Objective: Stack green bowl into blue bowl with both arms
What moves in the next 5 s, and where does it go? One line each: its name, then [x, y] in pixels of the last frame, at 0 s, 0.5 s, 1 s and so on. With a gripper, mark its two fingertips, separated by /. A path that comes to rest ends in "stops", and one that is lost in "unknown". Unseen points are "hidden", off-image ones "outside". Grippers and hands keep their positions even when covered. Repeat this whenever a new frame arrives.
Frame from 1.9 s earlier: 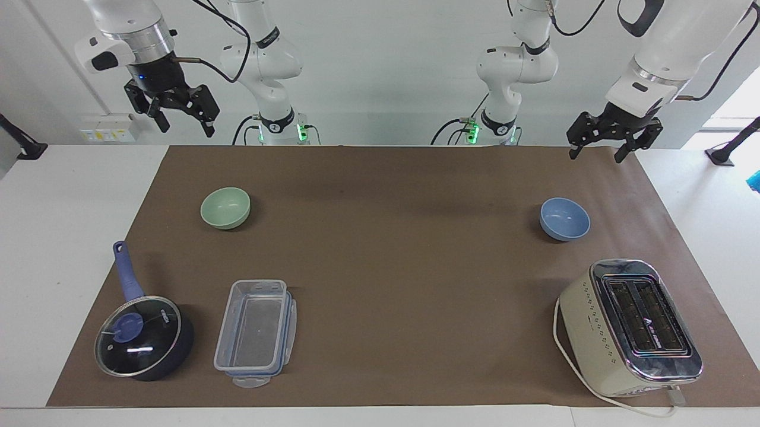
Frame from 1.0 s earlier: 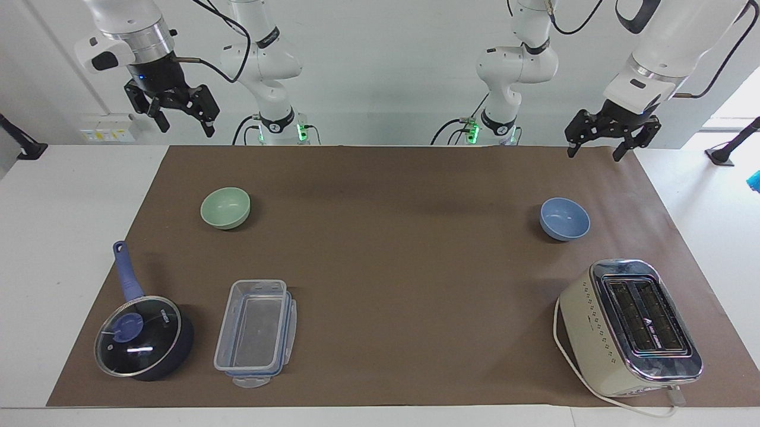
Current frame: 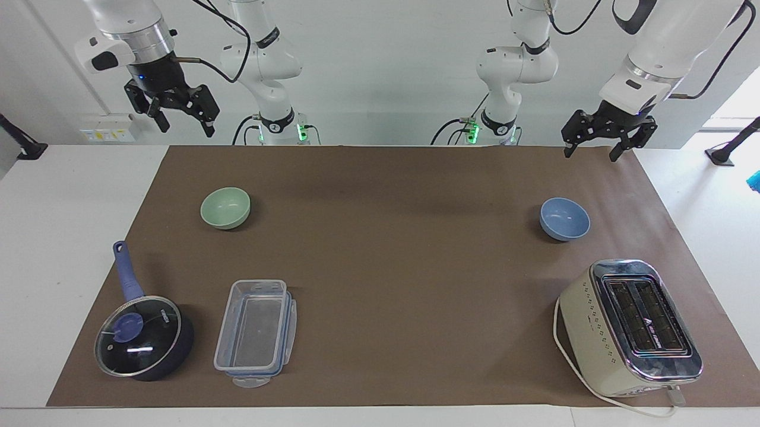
robot's left gripper: [570, 155]/[612, 158] [569, 155]/[611, 158] [568, 155]/[610, 158] [568, 155]/[610, 158] [563, 154]/[604, 158] [574, 165]/[612, 172] [595, 185]/[629, 193] [577, 207]/[606, 213] [573, 220]/[599, 224] [580, 224]/[586, 225] [587, 225]/[588, 225]

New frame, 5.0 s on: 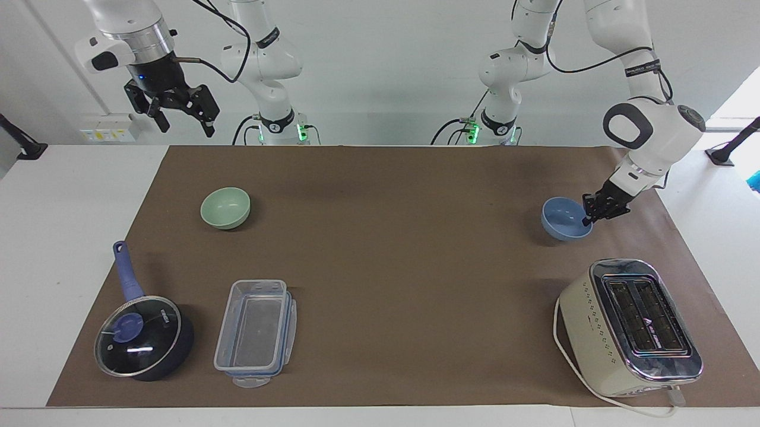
blue bowl: [568, 219] [519, 203] [449, 201] [407, 211] stops
robot's left gripper: [587, 225]/[588, 225] [547, 211]/[549, 211] [469, 209]/[471, 209] [422, 219]/[423, 219] [415, 217]/[431, 219] [456, 198]/[489, 203] [511, 180]/[549, 185] [548, 176]/[589, 180] [554, 176]/[596, 179] [558, 175]/[600, 180] [566, 173]/[608, 178]

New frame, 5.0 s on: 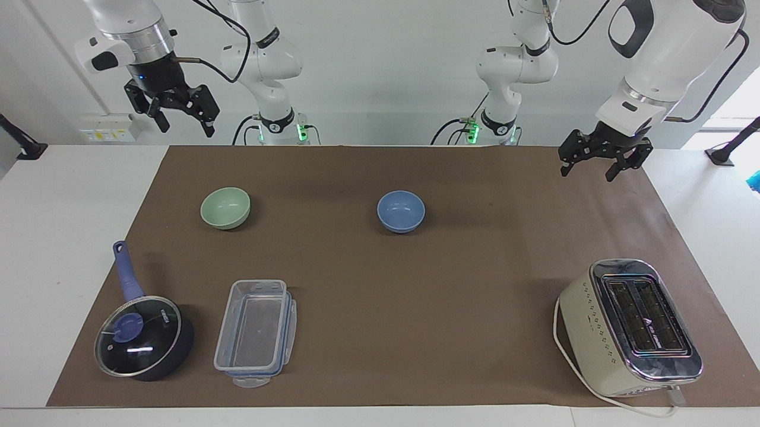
green bowl: [226, 209] [226, 209] [226, 209] [226, 209] [226, 209] [225, 207] [228, 197] [270, 189] [351, 187] [402, 195] [401, 197]
robot's right gripper: [168, 129]/[209, 134] [166, 126]/[208, 131] [172, 165]/[211, 166] [178, 203]/[212, 199] [185, 210]/[216, 203] [199, 211]/[210, 209] [196, 202]/[198, 202] [237, 195]/[239, 194] [334, 190]/[336, 189] [378, 199]/[380, 198] [376, 200]/[377, 200]

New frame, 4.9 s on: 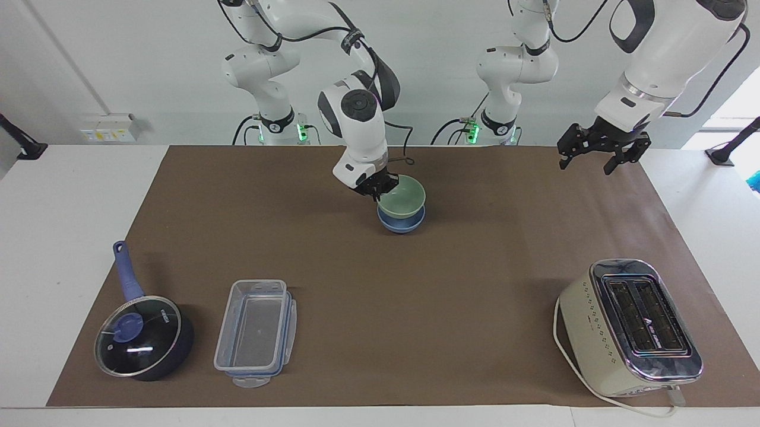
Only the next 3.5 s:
robot's right gripper: [376, 199]/[378, 199] [378, 199]/[380, 199] [378, 203]/[380, 203] [372, 207]/[388, 205] [331, 205]/[366, 204] [263, 180]/[302, 182] [196, 140]/[237, 144] [173, 125]/[215, 128]

